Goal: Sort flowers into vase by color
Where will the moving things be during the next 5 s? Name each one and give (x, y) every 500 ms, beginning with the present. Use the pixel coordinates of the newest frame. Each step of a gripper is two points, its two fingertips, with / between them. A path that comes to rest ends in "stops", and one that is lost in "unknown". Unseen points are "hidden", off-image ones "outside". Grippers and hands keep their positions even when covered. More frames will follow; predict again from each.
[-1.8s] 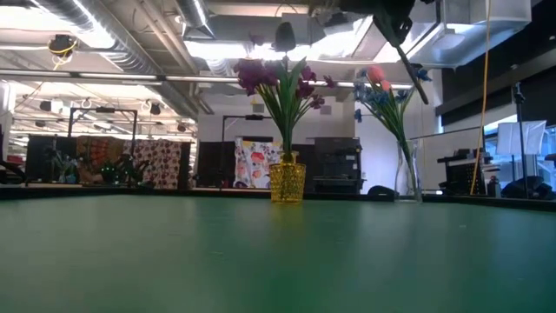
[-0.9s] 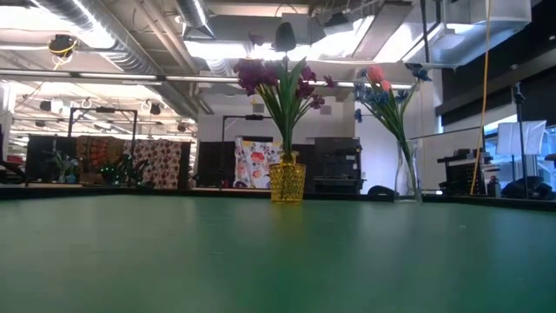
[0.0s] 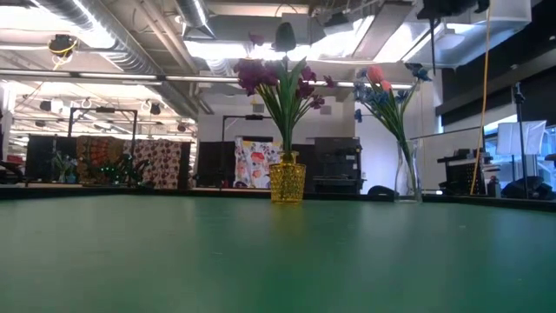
blue flower bunch: (431, 19) (401, 39) (402, 67) (403, 84) (402, 91) (407, 85) (409, 83) (421, 74) (433, 66) (439, 66) (445, 70)
robot's right gripper: (417, 17)/(417, 17) (396, 65)/(397, 65) (393, 95)/(394, 95) (391, 94)/(394, 95) (394, 83)/(408, 91) (406, 72)/(420, 81) (409, 74)/(423, 82) (412, 59)/(424, 70) (421, 49)/(435, 60) (411, 48)/(425, 60) (406, 60)/(421, 71)

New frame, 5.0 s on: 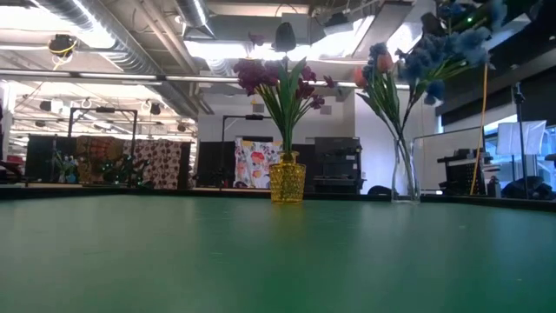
blue flower bunch: (445, 70) (457, 71) (472, 80) (486, 110) (499, 181) (502, 195) stops
robot's right gripper: (406, 60)/(421, 71) (410, 57)/(420, 67) (410, 58)/(418, 65) (411, 59)/(416, 65) (408, 49)/(414, 59) outside/(444, 4) (467, 44)/(463, 59) (435, 70)/(432, 84) (426, 103)/(427, 111) (453, 161)/(461, 160) (467, 203)/(476, 201)

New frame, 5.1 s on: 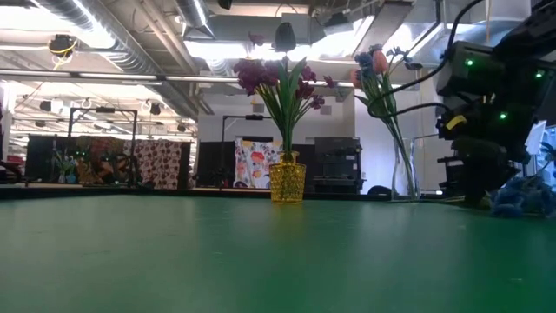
blue flower bunch: (506, 197) (485, 169) (456, 112) (423, 73) (398, 49) (399, 48) (401, 47) (401, 47) hidden hidden hidden
robot's left gripper: outside outside outside (270, 18)/outside outside (265, 35)/(264, 2) (277, 33)/(277, 25) (281, 44)/(281, 43) outside outside outside
robot's right gripper: (467, 203)/(475, 202) (458, 182)/(458, 184) (424, 73)/(423, 74) (405, 72)/(405, 72) (376, 44)/(375, 44) (375, 44)/(374, 43) (378, 48)/(377, 48) outside outside outside outside

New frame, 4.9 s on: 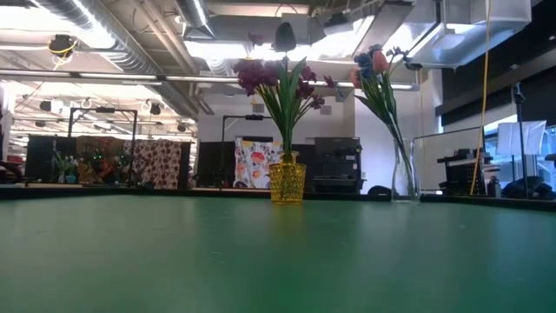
blue flower bunch: hidden hidden hidden hidden hidden (328, 3) hidden (401, 11) (422, 17) (416, 35) (415, 56)
robot's right gripper: outside outside outside outside outside outside outside outside (413, 29)/(415, 29) (406, 65)/(408, 66) (407, 89)/(408, 89)

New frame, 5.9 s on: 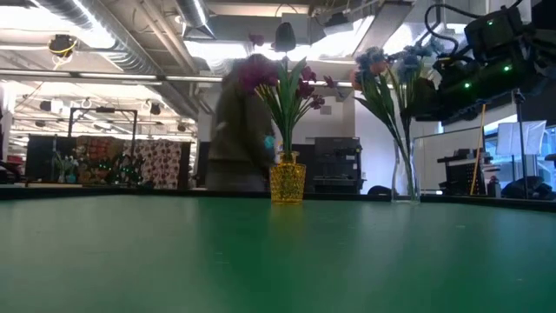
blue flower bunch: (413, 94) (414, 98) (416, 102) (417, 106) stops
robot's left gripper: outside outside outside outside outside outside (177, 14)/(177, 14) (171, 30)/(171, 30) (137, 19)/(137, 19) (140, 54)/(140, 54) (139, 61)/(139, 61)
robot's right gripper: (400, 113)/(414, 117) (406, 121)/(424, 130) (418, 119)/(432, 132) (414, 63)/(410, 83) (428, 41)/(420, 54) (455, 16)/(452, 18) (475, 13)/(475, 13) (471, 34)/(471, 34) (471, 31)/(471, 31) (460, 67)/(460, 67) (458, 71)/(458, 71)

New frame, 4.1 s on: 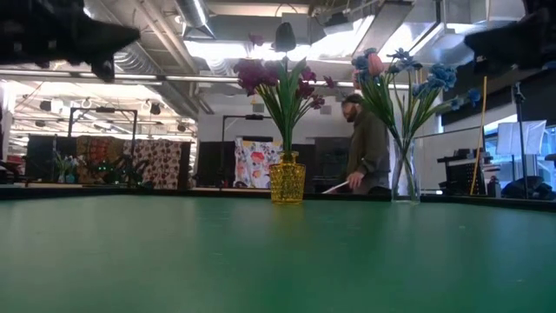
robot's left gripper: (137, 27)/(137, 27) (140, 56)/(140, 56) (139, 65)/(139, 65) stops
robot's right gripper: (469, 39)/(469, 39) (458, 72)/(458, 72) (456, 71)/(456, 71) (444, 75)/(443, 75) stops

